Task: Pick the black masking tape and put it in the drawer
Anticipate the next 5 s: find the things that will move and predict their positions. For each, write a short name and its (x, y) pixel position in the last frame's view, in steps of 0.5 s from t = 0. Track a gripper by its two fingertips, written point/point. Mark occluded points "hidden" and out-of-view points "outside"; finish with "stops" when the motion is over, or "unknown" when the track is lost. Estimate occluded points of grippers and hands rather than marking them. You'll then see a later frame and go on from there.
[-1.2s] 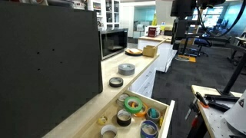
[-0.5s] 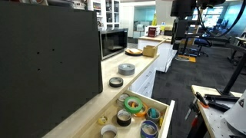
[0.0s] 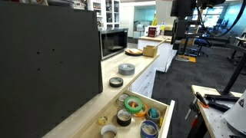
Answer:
gripper: (173, 45)/(175, 49) (173, 47)/(176, 52) (154, 56)/(157, 63) (138, 60)/(139, 67) (133, 60)/(134, 67) (131, 62)/(132, 69) (128, 64)/(130, 70) (125, 70)/(129, 77) (121, 75)/(126, 82) (117, 78)/(123, 85) (116, 80)/(122, 87)

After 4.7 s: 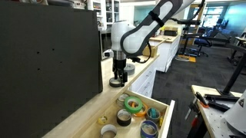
black masking tape roll: (116, 82) (116, 82) (116, 82) (119, 80) (124, 77) (130, 74) (135, 75) (139, 82) (144, 90) (143, 98) (141, 105)
gripper: (116, 79)/(122, 86) (117, 81)/(122, 87) (120, 84)/(122, 86) (121, 84)/(121, 85) (120, 78)/(121, 79) (127, 74)/(128, 75) (140, 80)/(140, 82) (148, 91)/(149, 92) (149, 95)/(150, 96) (147, 103)/(148, 104) (142, 108)/(144, 111)

